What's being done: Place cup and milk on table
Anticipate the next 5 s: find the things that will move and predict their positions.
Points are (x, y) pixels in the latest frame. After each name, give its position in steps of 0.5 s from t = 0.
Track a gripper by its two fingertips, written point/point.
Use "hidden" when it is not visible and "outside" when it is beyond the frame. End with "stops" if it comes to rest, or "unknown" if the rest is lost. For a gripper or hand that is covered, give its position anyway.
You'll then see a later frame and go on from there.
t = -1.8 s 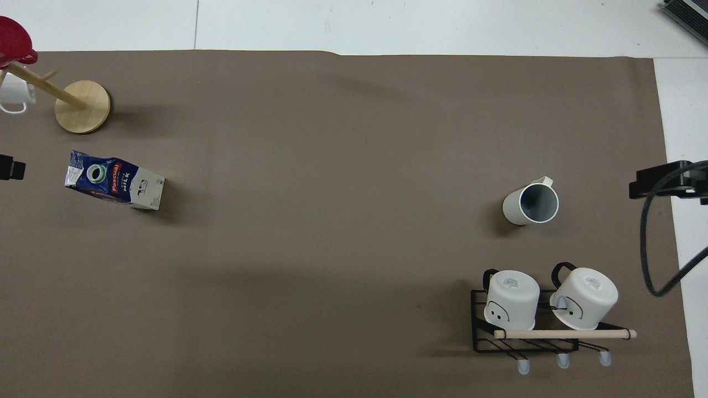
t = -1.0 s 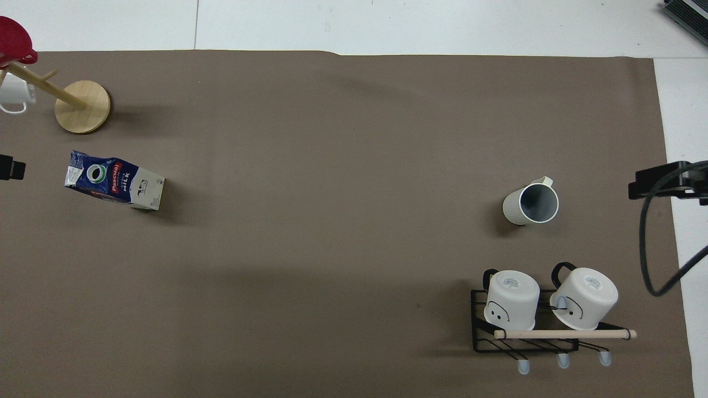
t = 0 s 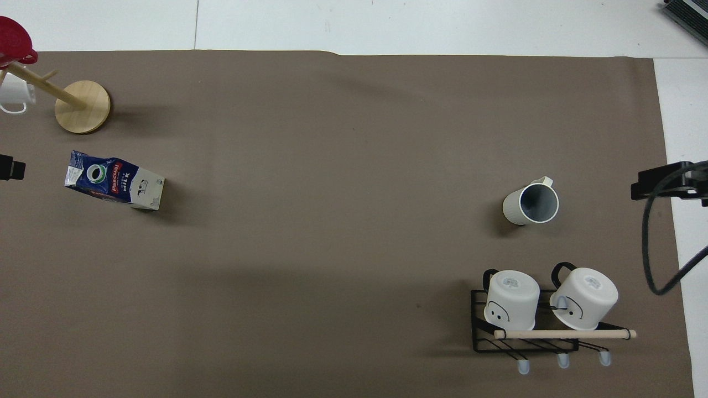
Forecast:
right gripper: (632, 185)/(633, 199) (632, 185)/(633, 199) (632, 185)/(633, 199) (628, 189)/(629, 203) (618, 178)/(619, 191) (561, 172)/(563, 186) (518, 168)/(520, 182) (486, 168)/(489, 182) (492, 186)/(495, 200) (493, 198)/(496, 211) (497, 201)/(500, 213)

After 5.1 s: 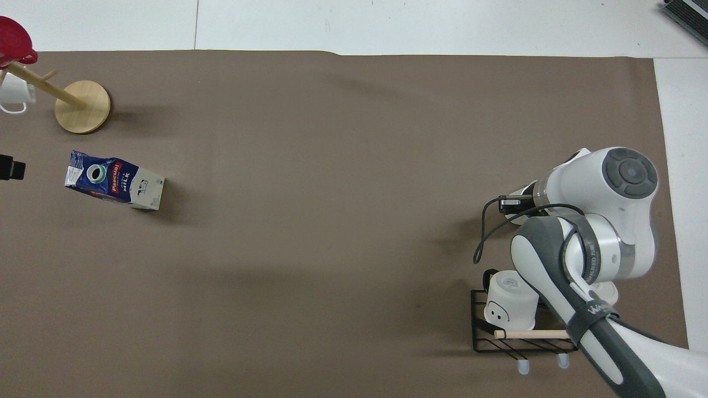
white cup with dark interior: (531, 203) (520, 195) hidden hidden hidden hidden hidden hidden hidden (372, 227) (372, 227)
left gripper: (25, 165)/(23, 178) (28, 177)/(25, 191) (29, 184)/(25, 198) (29, 186)/(26, 200) (31, 186)/(27, 200) (31, 186)/(28, 200) (32, 186)/(29, 200) (32, 186)/(29, 200) (32, 186)/(29, 200) (35, 173)/(32, 188) (74, 163)/(72, 175)
right gripper: (499, 201)/(501, 213) (487, 189)/(490, 201) (456, 187)/(459, 198) (393, 208)/(397, 218) (335, 238)/(339, 248) (318, 251)/(323, 260) (321, 246)/(327, 256) (322, 243)/(327, 255) (316, 239)/(322, 251) (352, 221)/(355, 235) (445, 190)/(447, 207)

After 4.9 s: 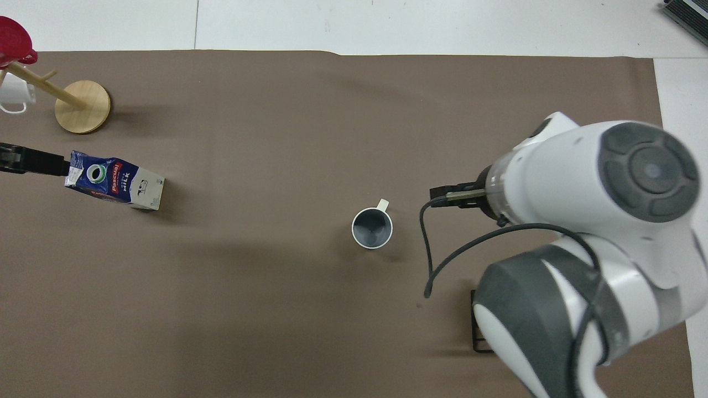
blue and white milk carton: (114, 180) (114, 180) (114, 180) (114, 180) (131, 177) (205, 179) (273, 192) (311, 205) (315, 211) stops
left gripper: (69, 163)/(66, 175) (100, 164)/(98, 177) (118, 164)/(116, 177) (118, 165)/(116, 178) (137, 162)/(134, 175) (218, 163)/(216, 177) (292, 174)/(290, 189) (333, 188)/(332, 203) (342, 185)/(341, 200) (231, 167)/(230, 185) (87, 164)/(85, 179)
right gripper: (430, 190)/(433, 207) (519, 187)/(521, 206) (592, 189)/(593, 207) (621, 186)/(622, 202) (644, 185)/(645, 200) (651, 193)/(652, 208) (652, 198)/(653, 213) (649, 200)/(651, 214) (647, 200)/(648, 214) (644, 200)/(645, 215) (640, 205)/(641, 220)

